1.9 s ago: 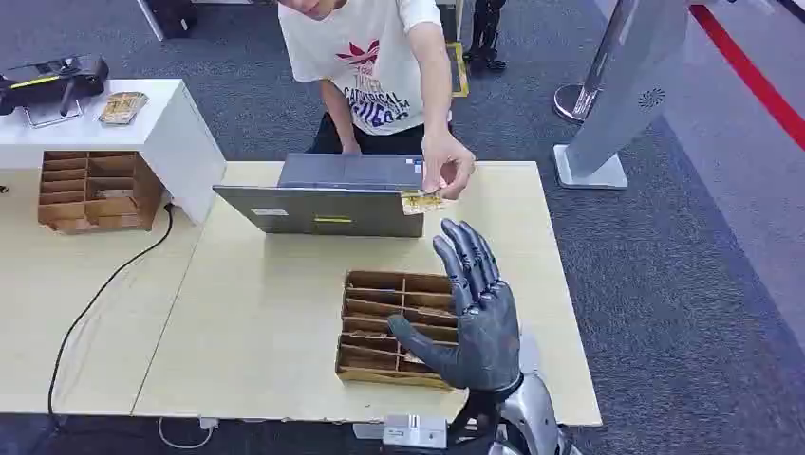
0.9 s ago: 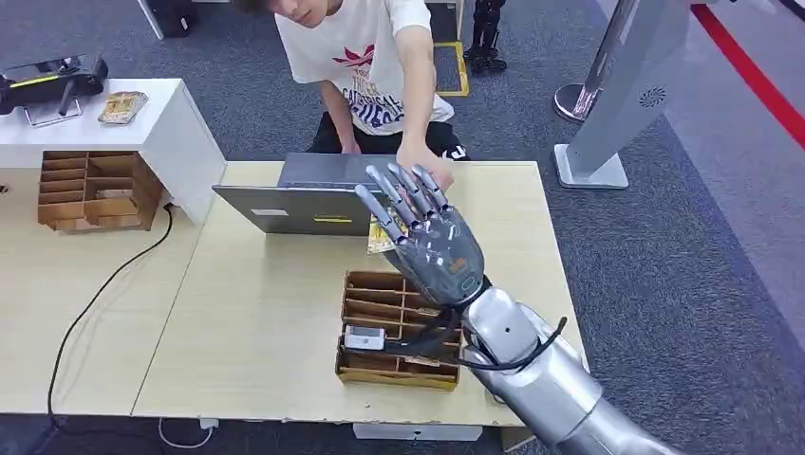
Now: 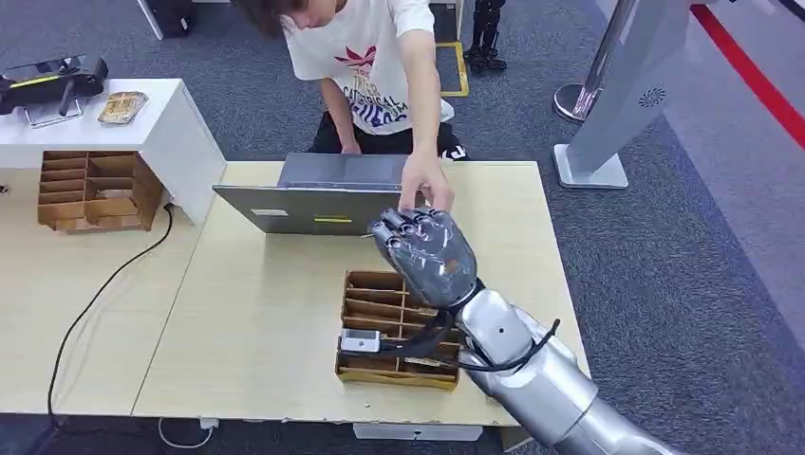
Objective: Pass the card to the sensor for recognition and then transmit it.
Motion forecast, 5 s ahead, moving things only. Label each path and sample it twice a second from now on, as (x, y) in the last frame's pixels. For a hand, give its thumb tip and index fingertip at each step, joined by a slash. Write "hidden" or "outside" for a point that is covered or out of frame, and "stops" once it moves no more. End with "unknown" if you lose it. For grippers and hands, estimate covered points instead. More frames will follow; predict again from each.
yellow printed card: (387, 233) (384, 241) (390, 254) (418, 256) (430, 257) (470, 277) (498, 304) (516, 310) (514, 323) (514, 334) (515, 341)
robot hand: (380, 241)/(371, 229) (377, 248)/(371, 236) (394, 248)/(386, 234) (436, 245)/(425, 235) (449, 247)/(439, 236) (491, 265)/(483, 253) (517, 294)/(511, 283) (526, 302)/(522, 289) (522, 317)/(519, 302) (519, 330)/(516, 313) (518, 337)/(514, 321)
human hand on the right: (405, 211)/(434, 216) (406, 221)/(435, 226) (426, 215)/(457, 226) (503, 205)/(508, 214) (493, 211)/(501, 218) stops
human hand on the left: (358, 153)/(352, 162) (360, 153)/(353, 162) (360, 153)/(353, 162) (362, 152)/(357, 162) (363, 152)/(358, 162) (365, 151)/(360, 161) (376, 151)/(367, 160) stops

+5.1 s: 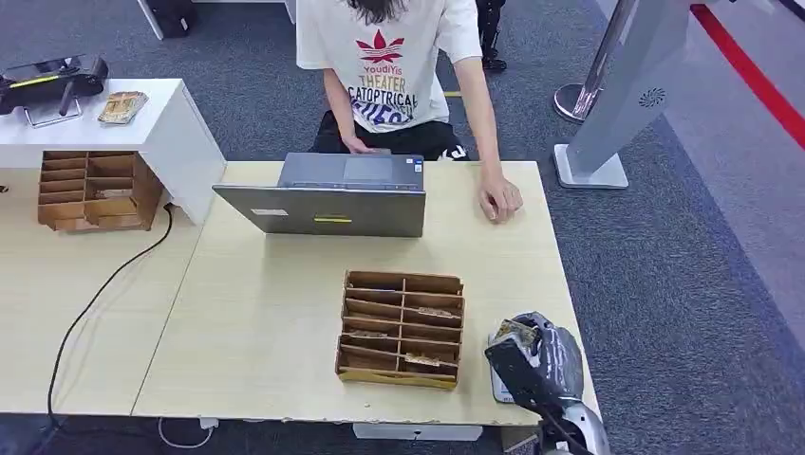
yellow printed card: (516, 342) (526, 351) (526, 358) stops
robot hand: (518, 338)/(513, 322) (526, 344)/(524, 328) (528, 349)/(530, 334) stops

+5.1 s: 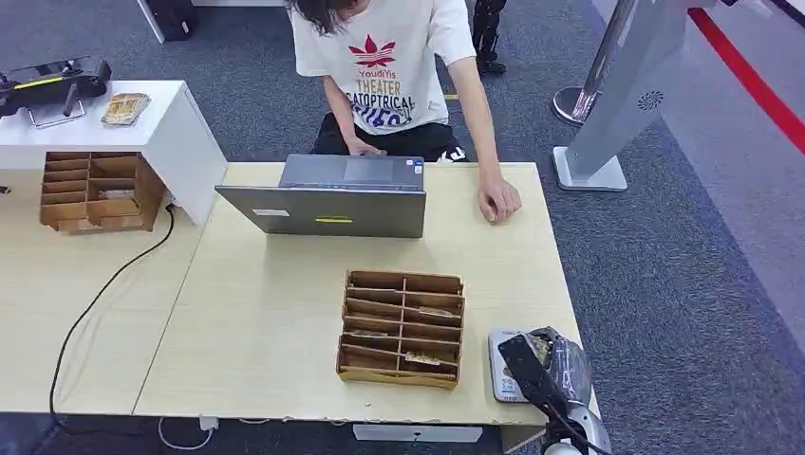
yellow printed card: (526, 358) (526, 358) (526, 358) (526, 358) (526, 358) (526, 358) (526, 358) (520, 343) (513, 323) (463, 298) (441, 290)
robot hand: (528, 349)/(530, 334) (528, 349)/(530, 334) (528, 349)/(530, 334) (528, 349)/(530, 334) (528, 349)/(530, 334) (528, 349)/(530, 334) (529, 349)/(531, 335) (528, 335)/(526, 322) (526, 318)/(521, 305) (479, 293)/(472, 282) (456, 284)/(447, 273)
human hand on the right: (488, 216)/(496, 224) (488, 216)/(496, 224) (488, 216)/(496, 224) (488, 216)/(496, 224) (488, 216)/(496, 224) (488, 216)/(496, 224) (488, 216)/(496, 224) (488, 216)/(496, 223) (488, 216)/(496, 222) (458, 188)/(477, 209) (399, 175)/(442, 212)
human hand on the left: (381, 152)/(371, 161) (380, 153)/(370, 161) (378, 154)/(369, 161) (376, 155)/(369, 161) (378, 154)/(369, 161) (390, 153)/(375, 161) (383, 154)/(372, 161) (373, 153)/(365, 161) (364, 152)/(358, 162) stops

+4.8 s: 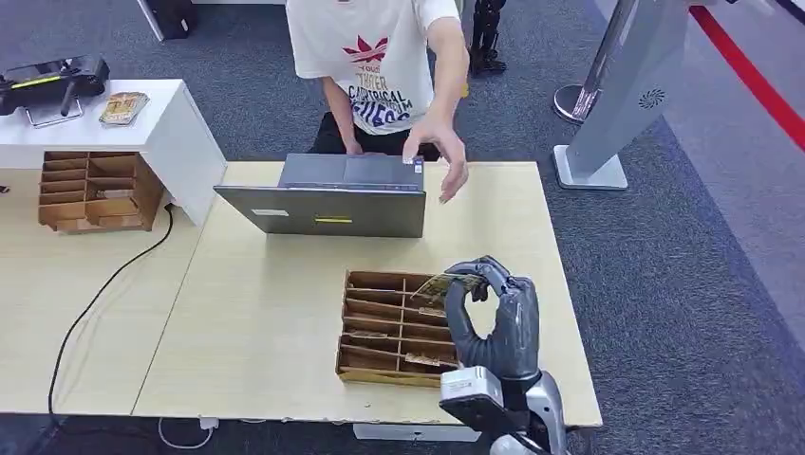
yellow printed card: (441, 290) (440, 290) (430, 235) (421, 192) (418, 181) hidden hidden (485, 201) stops
robot hand: (457, 284)/(448, 273) (455, 284)/(447, 273) (436, 224)/(431, 212) (421, 183)/(418, 170) (414, 182)/(414, 163) (412, 204)/(429, 136) (408, 214)/(443, 117) (412, 222)/(477, 130) (417, 277)/(480, 184) (418, 325)/(466, 233) (405, 336)/(434, 258)
human hand on the right: (407, 160)/(443, 200) (386, 199)/(441, 231) (400, 200)/(443, 230) (416, 196)/(440, 219) (422, 188)/(436, 209) (447, 164)/(460, 177) (480, 180)/(491, 188) (481, 184)/(492, 191) (414, 163)/(422, 173) (364, 146)/(373, 166) (369, 146)/(375, 166)
human hand on the left: (361, 152)/(355, 162) (357, 152)/(351, 162) (356, 152)/(350, 161) (356, 152)/(350, 161) (357, 152)/(350, 161) (357, 152)/(351, 161) (358, 151)/(352, 161) (351, 149)/(345, 159) (329, 148)/(321, 160) (315, 148)/(306, 161) (315, 148)/(307, 161)

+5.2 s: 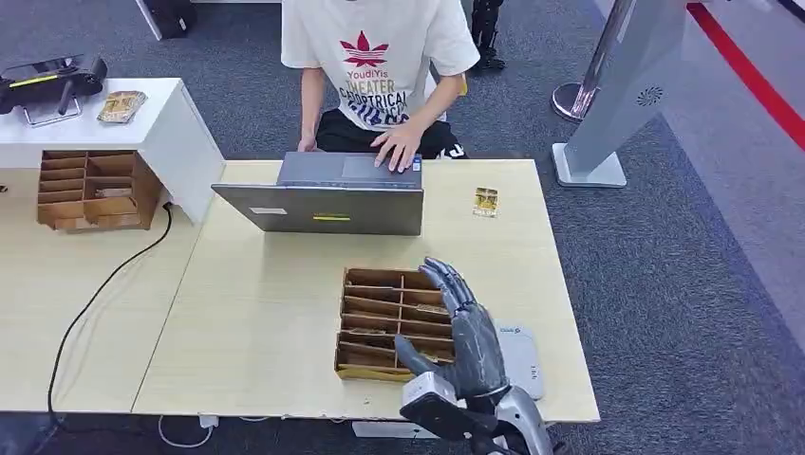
yellow printed card: (436, 314) hidden (436, 314) (436, 314) hidden (436, 314) (437, 313) (440, 309) (443, 303) stops
robot hand: (400, 341)/(421, 268) (420, 322)/(411, 313) (417, 329)/(416, 295) (421, 327)/(419, 304) (422, 324)/(421, 308) (425, 326)/(422, 306) (428, 323)/(425, 307) (434, 315)/(432, 304) (439, 312)/(438, 300) (440, 310)/(442, 283) (439, 310)/(450, 259)
human hand on the right: (371, 146)/(376, 166) (374, 147)/(377, 165) (373, 146)/(377, 162) (373, 148)/(378, 162) (375, 148)/(380, 165) (377, 149)/(382, 166) (376, 150)/(383, 167) (372, 150)/(381, 168) (343, 148)/(349, 169) (316, 149)/(319, 173) (337, 103)/(341, 119)

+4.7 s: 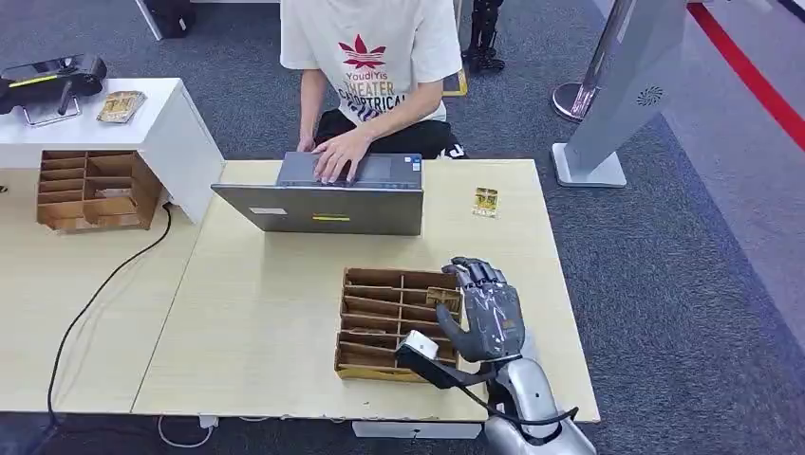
robot hand: (440, 309)/(444, 269) (438, 311)/(454, 252) (433, 317)/(455, 244) (413, 339)/(423, 275) (406, 353)/(409, 303) (403, 365)/(401, 330) (403, 371)/(399, 339) (406, 375)/(401, 338) (419, 370)/(414, 347) (425, 361)/(420, 347) (425, 351)/(419, 340)
human hand on the right: (313, 152)/(316, 177) (353, 70)/(358, 79) (385, 13)/(390, 12) (388, 59)/(386, 67) (381, 96)/(382, 112) (372, 132)/(379, 154) (371, 147)/(379, 170) stops

